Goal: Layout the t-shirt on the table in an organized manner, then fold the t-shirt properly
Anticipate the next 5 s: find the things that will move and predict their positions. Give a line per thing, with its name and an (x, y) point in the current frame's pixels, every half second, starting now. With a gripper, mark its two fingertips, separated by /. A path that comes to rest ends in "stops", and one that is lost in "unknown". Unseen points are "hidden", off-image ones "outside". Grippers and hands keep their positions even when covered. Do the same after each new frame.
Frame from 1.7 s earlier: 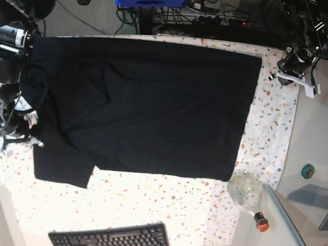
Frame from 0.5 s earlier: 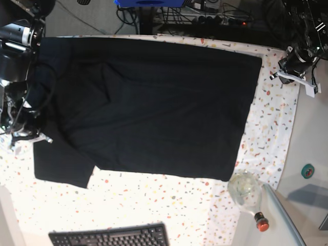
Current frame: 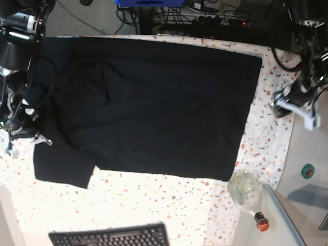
robot's left gripper: (290, 107)/(277, 112) (256, 133)/(236, 142) (245, 135)/(225, 142) (234, 134)/(234, 134) (249, 127)/(248, 128) (250, 105)/(249, 106) (277, 110)/(257, 119) (265, 138)/(243, 143) (253, 136)/(231, 140) (249, 138)/(237, 141) (244, 140)/(243, 140)

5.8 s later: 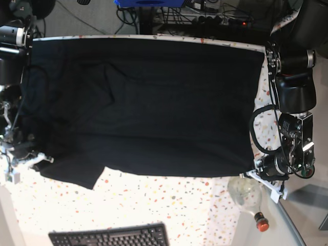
black t-shirt: (136, 107) (135, 106) (132, 103) (129, 97) (127, 91) (128, 86) (128, 85) (128, 84) stops
robot's left gripper: (252, 172)/(251, 172) (250, 168)/(250, 168) (249, 155)/(248, 155) (253, 127)/(253, 127) (260, 125)/(260, 125) (263, 113)/(262, 113) (261, 104)/(260, 104) (263, 106)/(263, 106) (262, 101)/(261, 101) (261, 94)/(261, 94) (265, 90)/(260, 89)
robot's right gripper: (37, 170)/(37, 170) (44, 165)/(44, 165) (42, 165)/(42, 165) (40, 149)/(40, 149) (33, 147)/(33, 147) (31, 121)/(30, 121) (30, 104)/(29, 104) (25, 104)/(25, 104) (21, 99)/(20, 99) (22, 101)/(21, 101) (20, 100)/(7, 96)

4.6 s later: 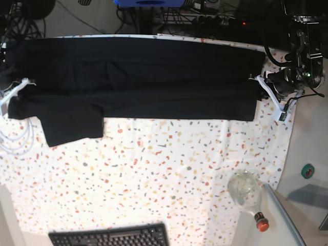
robot's left gripper: (261, 94)/(260, 93) (269, 96)/(257, 92) (263, 93)/(263, 93) (259, 66)/(259, 66) (264, 74)/(263, 74) (286, 85)/(286, 85) (294, 70)/(294, 70) (294, 69)/(294, 69) (297, 70)/(297, 70) (298, 76)/(298, 76) (298, 76)/(298, 76)
robot's right gripper: (22, 101)/(21, 101) (19, 102)/(5, 99) (10, 122)/(10, 122) (15, 112)/(15, 112) (14, 117)/(14, 117) (43, 158)/(32, 154) (58, 153)/(46, 150) (55, 150)/(55, 150) (47, 141)/(46, 141) (53, 98)/(53, 98) (64, 79)/(63, 79)

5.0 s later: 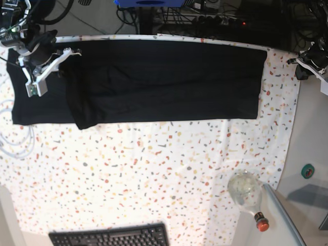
black t-shirt: (133, 82) (133, 82) (134, 82) (134, 82) (134, 82) (134, 82) (134, 82) (134, 82) (134, 82) (134, 82) (140, 83)
robot's left gripper: (298, 76)/(298, 76) (298, 76)/(298, 76) (298, 76)/(298, 76) (298, 73)/(298, 73) (299, 73)/(299, 73) (299, 73)/(299, 73) (299, 80)/(299, 80) (297, 82)/(273, 83) (274, 84)/(253, 87) (258, 96)/(236, 98) (243, 92)/(241, 92)
robot's right gripper: (63, 81)/(62, 81) (57, 77)/(57, 77) (80, 70)/(75, 70) (70, 76)/(69, 76) (108, 103)/(107, 103) (99, 128)/(99, 128) (79, 134)/(79, 134) (73, 106)/(72, 106) stops

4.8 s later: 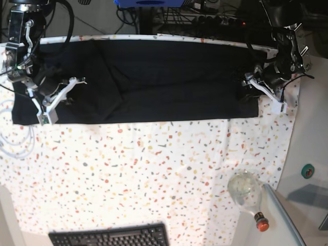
black t-shirt: (134, 82) (153, 84) (153, 85) (142, 85) (135, 85) (131, 85) stops
robot's left gripper: (248, 94)/(238, 95) (264, 96)/(263, 96) (253, 92)/(251, 92) (208, 98)/(207, 98) (184, 102)/(183, 102) (176, 105)/(174, 105) (176, 105)/(175, 105) (176, 105)/(174, 105) (176, 105)/(174, 105) (164, 104)/(141, 95) (167, 114)/(150, 104)

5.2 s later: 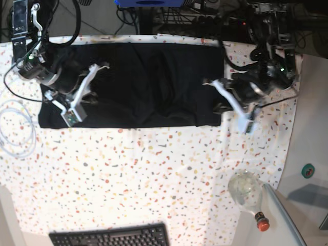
robot's left gripper: (209, 109)/(209, 109) (316, 60)/(315, 60) (314, 52)/(314, 52) (318, 57)/(318, 57) outside outside outside stops
robot's right gripper: (95, 105)/(95, 105) (191, 93)/(191, 93) (164, 121)/(164, 121) (142, 116)/(142, 116) (143, 79)/(128, 80) (159, 74)/(144, 76) (151, 73)/(150, 73) (154, 65)/(153, 65) (148, 61)/(148, 61) (146, 72)/(139, 72) (150, 98)/(150, 99)

